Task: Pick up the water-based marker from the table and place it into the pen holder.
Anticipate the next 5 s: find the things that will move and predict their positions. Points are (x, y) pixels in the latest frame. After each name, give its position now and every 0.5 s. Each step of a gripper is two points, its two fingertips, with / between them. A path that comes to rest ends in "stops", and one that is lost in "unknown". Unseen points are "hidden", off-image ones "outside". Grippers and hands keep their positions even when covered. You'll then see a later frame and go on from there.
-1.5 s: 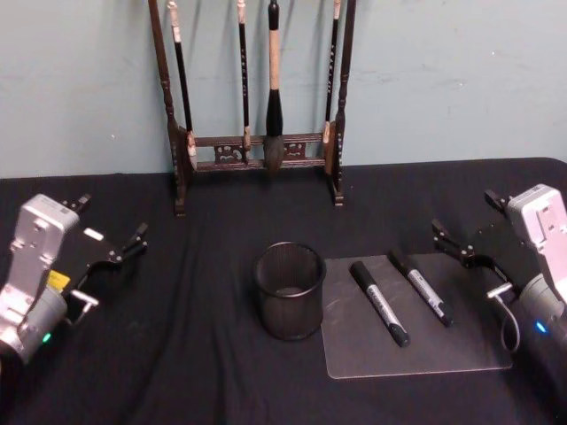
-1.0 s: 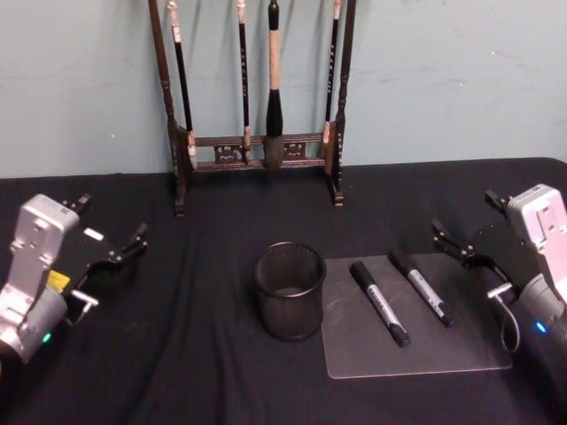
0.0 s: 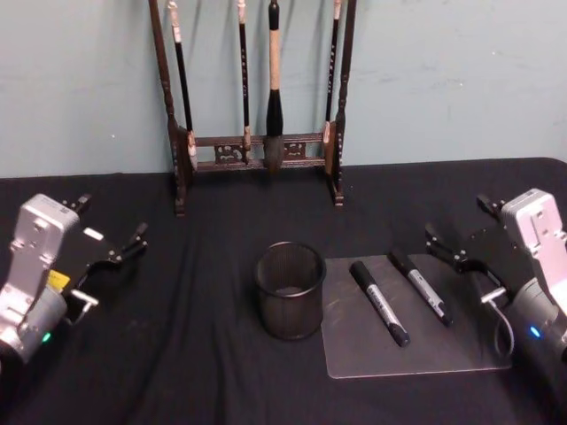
robot's right gripper: (430, 229)/(479, 201) (412, 237)/(459, 210) (402, 254)/(447, 230) (395, 272)/(438, 247) (397, 278)/(439, 255) (394, 284)/(436, 260) (394, 288)/(435, 265) (395, 290)/(436, 268) (397, 288)/(434, 268) (406, 282)/(424, 273) (412, 280)/(421, 276)

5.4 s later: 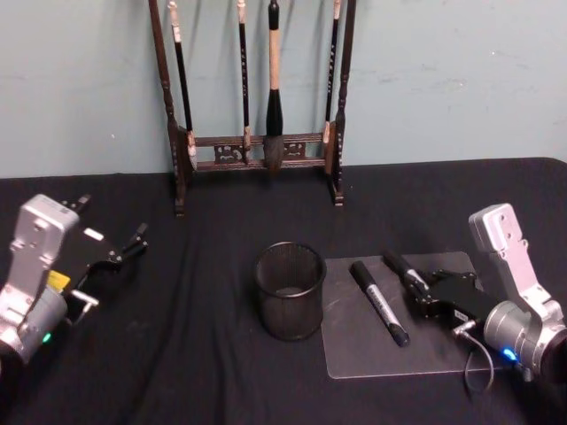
black marker with white label: (418, 283) (418, 261) (414, 255) (405, 248) (390, 236) (364, 223) (332, 223) (303, 221) (282, 220) (269, 218) (282, 248)
robot's right gripper: (411, 279)/(420, 274) (411, 259)/(420, 254) (407, 250)/(416, 245) (397, 246)/(406, 239) (383, 233)/(392, 226) (354, 217)/(363, 210) (322, 221)/(331, 213) (292, 217)/(301, 209) (272, 217)/(281, 209) (261, 216)/(269, 208) (257, 217)/(265, 208)

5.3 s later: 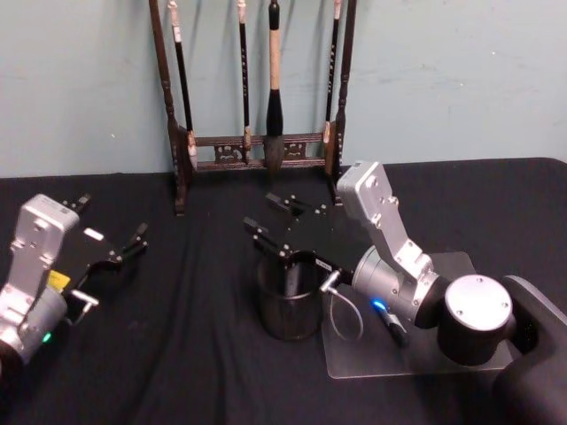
robot's right gripper: (251, 221)/(269, 202) (243, 230)/(279, 193) (242, 232)/(281, 192) (242, 232)/(281, 192) (242, 232)/(281, 192) (242, 232)/(281, 192) (223, 225)/(263, 184) (232, 223)/(274, 183) (255, 214)/(300, 177) (300, 216)/(348, 186) (332, 216)/(381, 189)

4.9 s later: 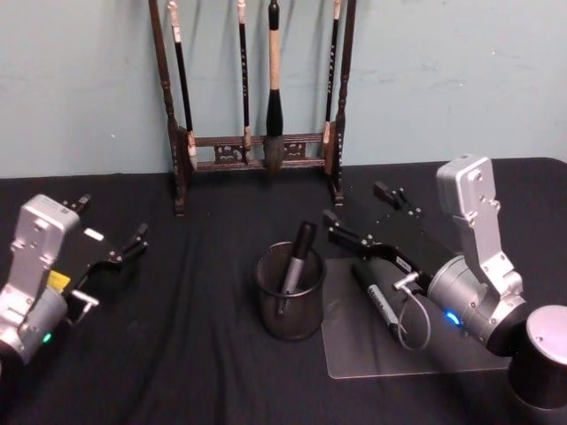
robot's right gripper: (329, 216)/(378, 189) (338, 225)/(388, 199) (340, 239)/(387, 212) (349, 245)/(398, 218) (348, 245)/(396, 218) (357, 246)/(406, 220) (364, 264)/(412, 239) (358, 288)/(404, 265) (356, 298)/(402, 277) (355, 304)/(400, 283) (355, 306)/(400, 285)

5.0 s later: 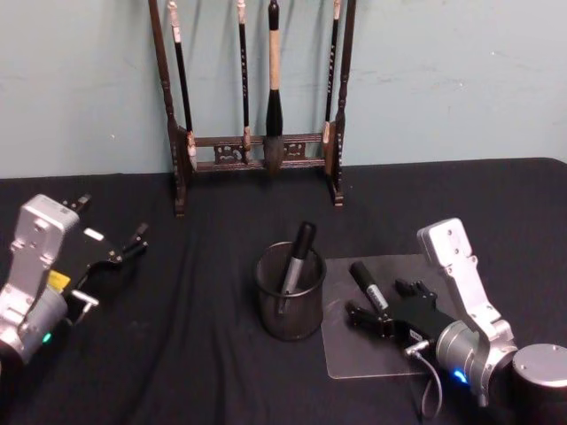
black marker with white label: (380, 304) (380, 304) (380, 304) (380, 302) (380, 301) (373, 283) (370, 262) (364, 238) (352, 210) (327, 205) (301, 207)
robot's right gripper: (355, 306)/(400, 285) (355, 307)/(400, 285) (361, 303)/(393, 288) (373, 298)/(383, 293) (373, 297)/(382, 293) (368, 280)/(378, 276) (366, 261)/(375, 257) (361, 229)/(371, 225) (343, 207)/(352, 202) (316, 201)/(325, 196) (293, 206)/(303, 199)

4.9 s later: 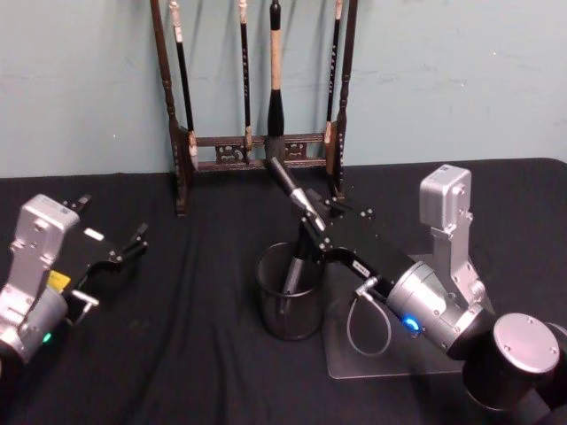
black marker with white label: (305, 205) (285, 215) (274, 221) (274, 221) (279, 279) stops
robot's right gripper: (297, 204)/(307, 198) (277, 215)/(287, 209) (267, 221)/(276, 214) (266, 221)/(276, 213) (254, 228)/(286, 205) (249, 233)/(292, 202) (265, 230)/(310, 201) (301, 226)/(347, 200) (329, 221)/(377, 198) (352, 217)/(400, 197) (351, 231)/(399, 212)

